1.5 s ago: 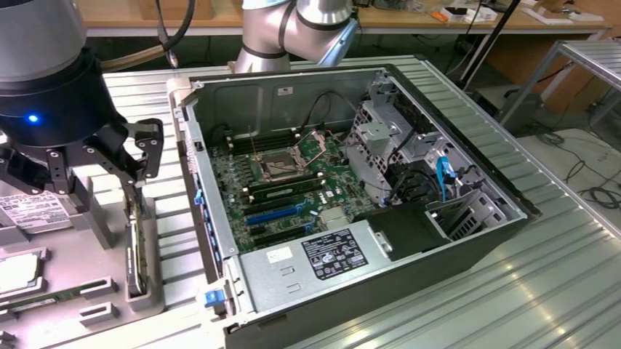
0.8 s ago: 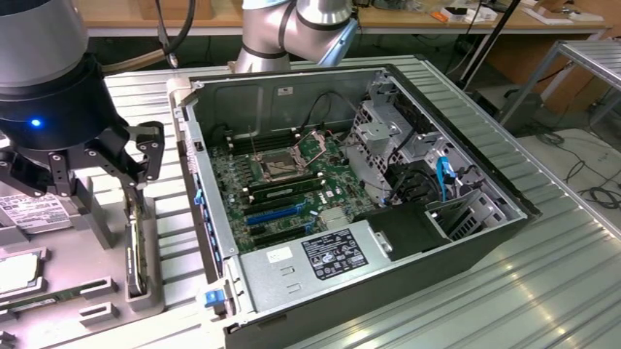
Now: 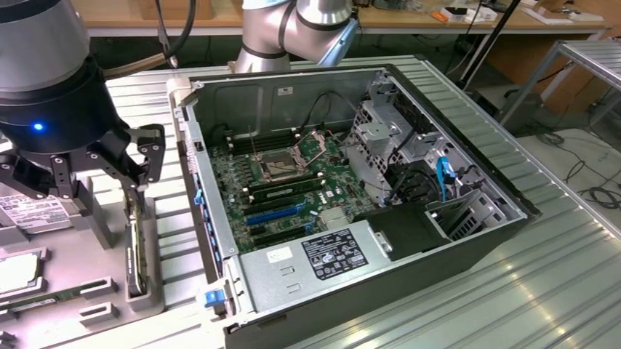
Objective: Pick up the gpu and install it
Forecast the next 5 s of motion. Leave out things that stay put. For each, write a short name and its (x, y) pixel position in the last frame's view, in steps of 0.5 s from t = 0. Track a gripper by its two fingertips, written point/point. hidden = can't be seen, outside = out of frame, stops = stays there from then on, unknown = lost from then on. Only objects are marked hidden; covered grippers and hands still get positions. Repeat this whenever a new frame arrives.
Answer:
gripper: (138, 200)/(91, 208) (139, 201)/(92, 209) (140, 202)/(93, 210) (140, 203)/(94, 211) (141, 204)/(95, 212) (142, 206)/(96, 214) (143, 207)/(97, 215) (144, 208)/(99, 216) (144, 209)/(100, 218) stops

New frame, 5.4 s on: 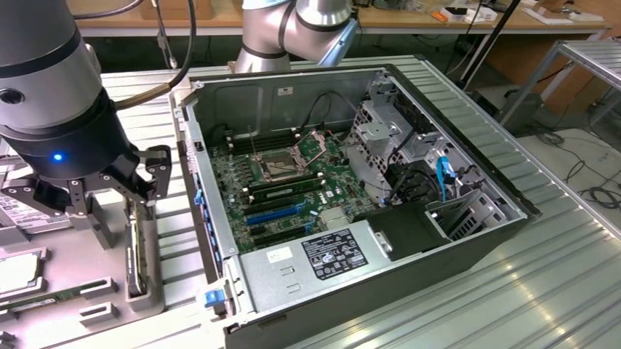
gripper: (147, 214)/(104, 222) (148, 215)/(105, 223) (149, 217)/(106, 225) (149, 218)/(107, 226) (150, 220)/(108, 228) (151, 221)/(109, 230) (151, 223)/(109, 231) stops

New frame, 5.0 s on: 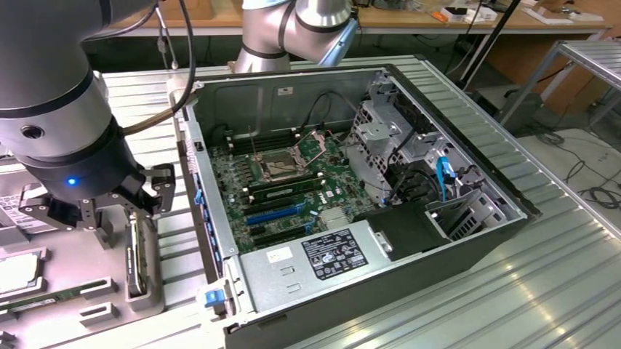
gripper: (152, 226)/(112, 234) (153, 228)/(113, 237) (153, 230)/(113, 238) (153, 230)/(113, 238) (151, 231)/(110, 238) (151, 231)/(110, 239) (151, 232)/(110, 240) (150, 234)/(110, 242) (150, 236)/(110, 243) stops

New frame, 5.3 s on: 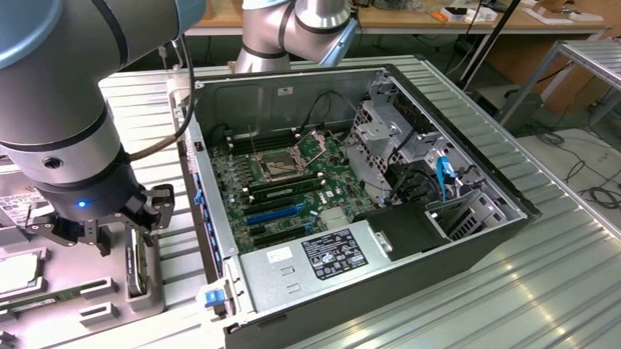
gripper: (149, 241)/(109, 249) (149, 243)/(110, 251) (150, 244)/(111, 253) (151, 246)/(113, 255) (151, 246)/(113, 255) (151, 246)/(113, 255) (148, 248)/(117, 255) stops

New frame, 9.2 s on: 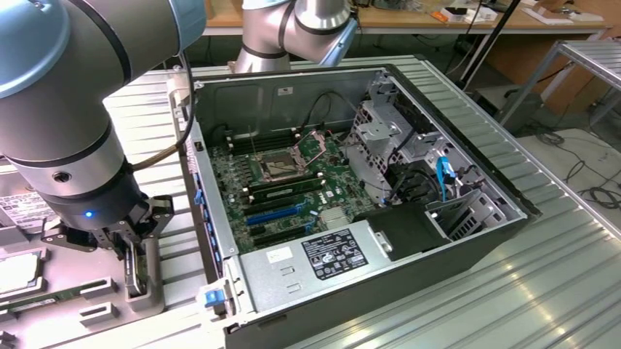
graphics card: (135, 249) (134, 248) (134, 247) (134, 246) (133, 245) (132, 244) (131, 242) (130, 240) (128, 238) stops
gripper: (140, 250)/(126, 253) (140, 250)/(126, 253) (140, 250)/(125, 253) (139, 248)/(125, 251) (138, 246)/(123, 249) (137, 243)/(122, 247) (136, 241)/(121, 245) (134, 239)/(120, 242) (134, 237)/(119, 240) (133, 235)/(117, 238) (131, 232)/(116, 235)

